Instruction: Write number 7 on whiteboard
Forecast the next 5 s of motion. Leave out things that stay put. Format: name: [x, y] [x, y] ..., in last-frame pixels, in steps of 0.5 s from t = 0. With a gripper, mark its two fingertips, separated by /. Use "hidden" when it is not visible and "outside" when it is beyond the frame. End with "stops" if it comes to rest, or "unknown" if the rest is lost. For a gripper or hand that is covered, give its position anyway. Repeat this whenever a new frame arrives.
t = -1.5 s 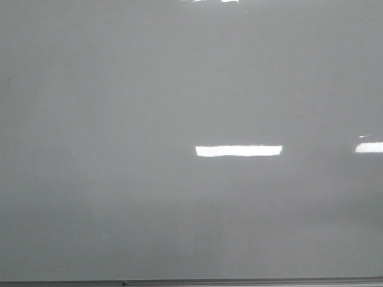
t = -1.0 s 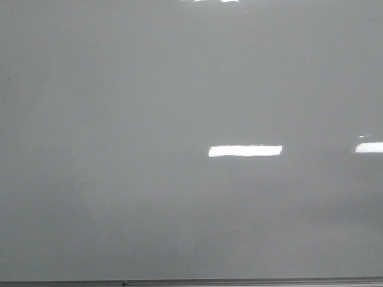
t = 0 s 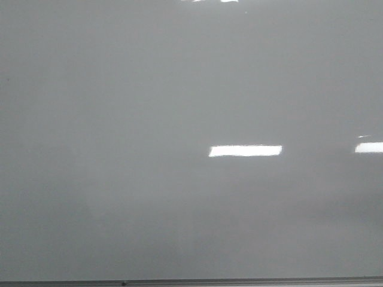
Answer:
right gripper: outside outside outside outside outside outside outside outside outside [157, 38]/[117, 12] [149, 38]/[110, 11]

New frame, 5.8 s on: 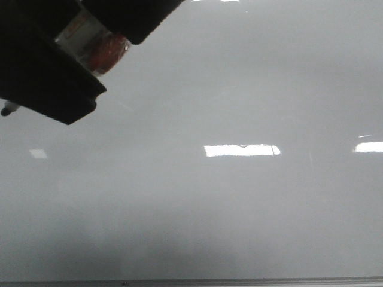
black whiteboard marker with taped red piece: [77, 36] [99, 36] [122, 35] [111, 58] [141, 64] [152, 96] [107, 67] [45, 24] [9, 0] hidden hidden
right gripper: [129, 37]/[93, 8] [148, 33]/[118, 8] [167, 28]/[142, 8] [129, 61]/[119, 48] [157, 66]/[148, 54] [168, 98]/[159, 85] [143, 66]/[121, 45] outside outside outside outside

